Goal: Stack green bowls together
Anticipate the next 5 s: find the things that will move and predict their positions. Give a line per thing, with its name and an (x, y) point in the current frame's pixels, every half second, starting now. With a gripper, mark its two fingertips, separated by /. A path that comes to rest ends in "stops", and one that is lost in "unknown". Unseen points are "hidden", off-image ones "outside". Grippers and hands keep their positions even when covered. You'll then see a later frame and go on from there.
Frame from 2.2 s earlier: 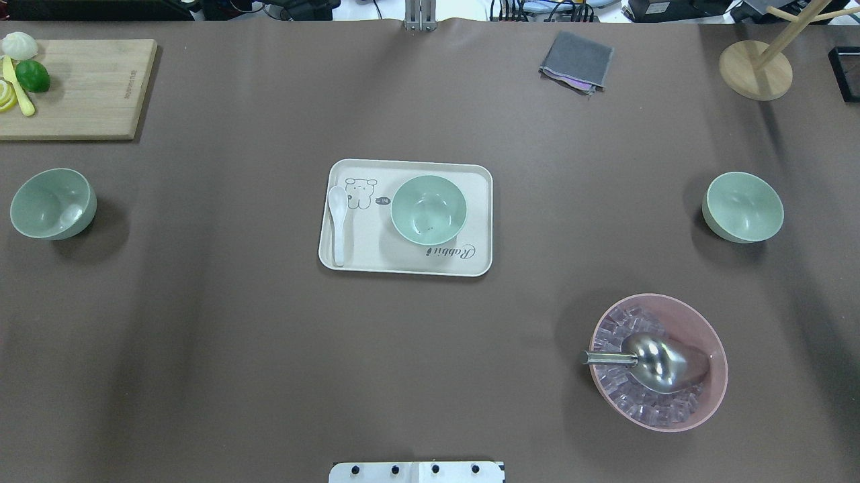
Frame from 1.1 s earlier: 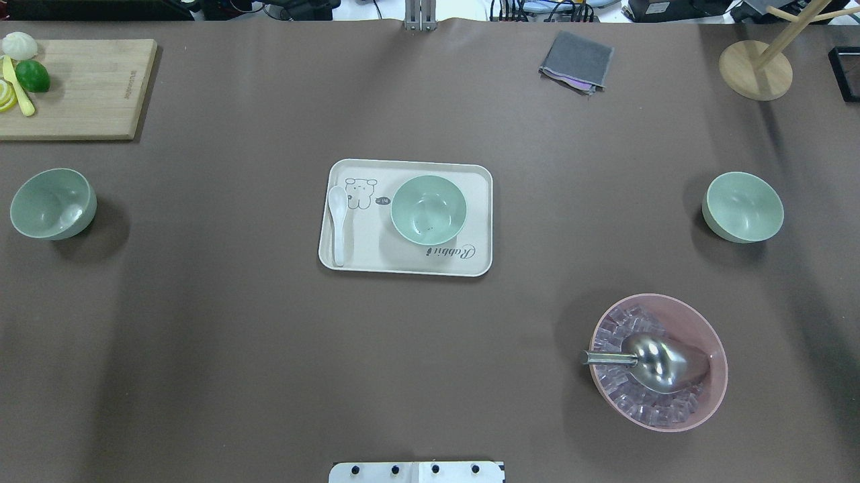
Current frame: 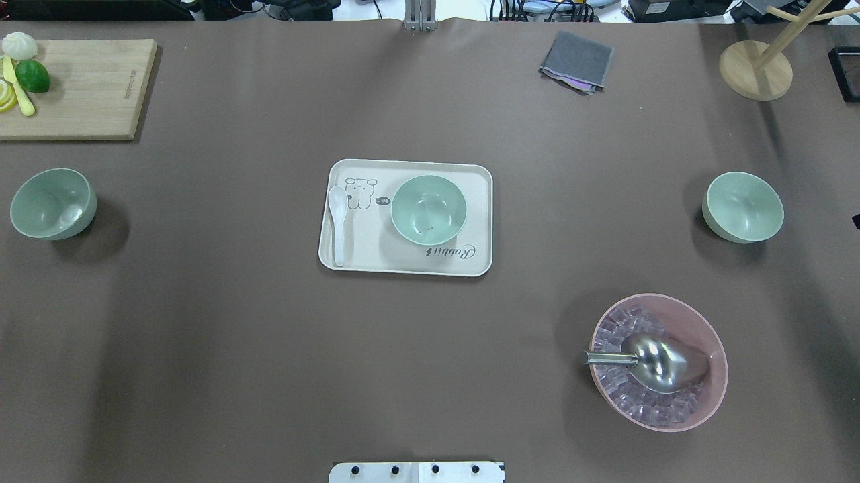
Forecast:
green bowl: (742, 208) (742, 208) (742, 208) (740, 207) (724, 202) (622, 195) (520, 188) (418, 181) (425, 192) (428, 203) (430, 209)
robot's right gripper: (857, 223)/outside (799, 205)/(841, 198) (758, 197)/(801, 192) (748, 206)/(782, 204) (752, 205)/(757, 205) (659, 161)/(661, 162) (502, 179)/(504, 181) (451, 205)/(453, 207) (458, 215)/(460, 217) (452, 210)/(462, 217) (505, 165)/(542, 194)

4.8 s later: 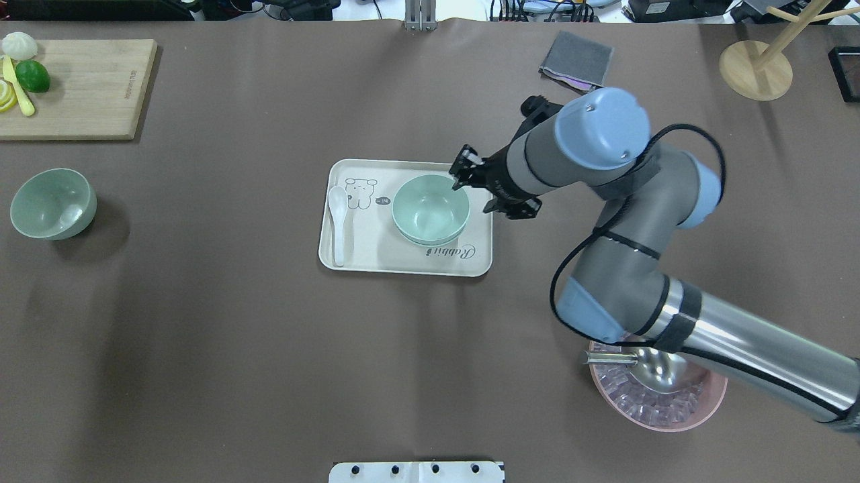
green bowl: (430, 209) (430, 209) (430, 209) (430, 209) (430, 209) (430, 209) (453, 204) (482, 196) (483, 192) stops
green bowl: (54, 204) (54, 204) (54, 204) (72, 197) (90, 190) (201, 193) (367, 212) (426, 208) (447, 191) (463, 178) (470, 178)
green bowl: (429, 211) (429, 211) (429, 211) (429, 211) (429, 211) (429, 211) (453, 207) (482, 200) (483, 196) stops
robot's left gripper: outside outside/(11, 220) outside/(36, 220) (8, 215)/(43, 213) (34, 210)/(36, 210) (158, 199)/(161, 198) (348, 232)/(350, 231) (392, 230)/(394, 229) (401, 210)/(403, 209) (427, 193)/(430, 192) (442, 175)/(445, 174)
robot's right gripper: (460, 189)/(485, 208) (563, 144)/(607, 178) (617, 154)/(662, 179) (670, 160)/(717, 179) (721, 157)/(769, 172) (789, 172)/(840, 177) (830, 194)/outside (840, 201)/outside (841, 201)/outside (843, 205)/outside (843, 207)/outside

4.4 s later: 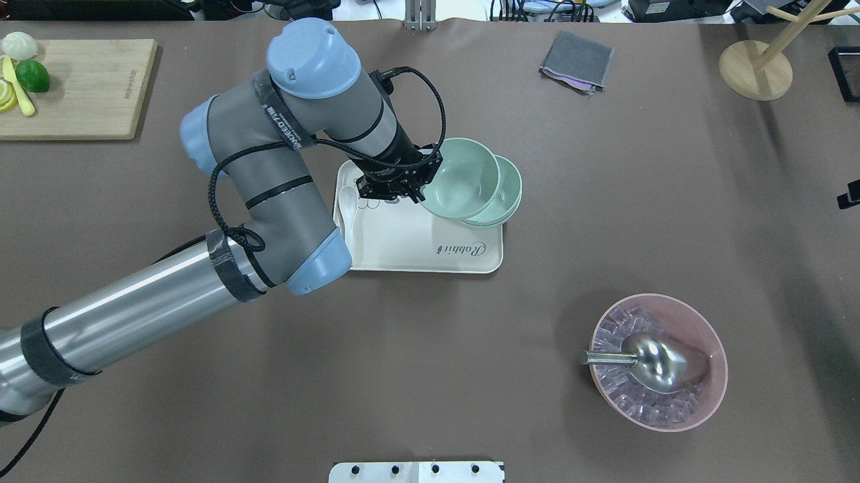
green bowl: (461, 178) (468, 178) (474, 178) stops
robot's left gripper: (419, 198)/(422, 197) (439, 178)/(441, 177) (438, 174)/(457, 165) (375, 177)/(420, 155) (163, 169)/(213, 170) outside outside outside outside outside outside
robot's right gripper: (842, 203)/outside (843, 207)/outside (845, 209)/outside (844, 207)/outside (847, 201)/outside (852, 200)/outside (850, 204)/outside outside outside outside outside

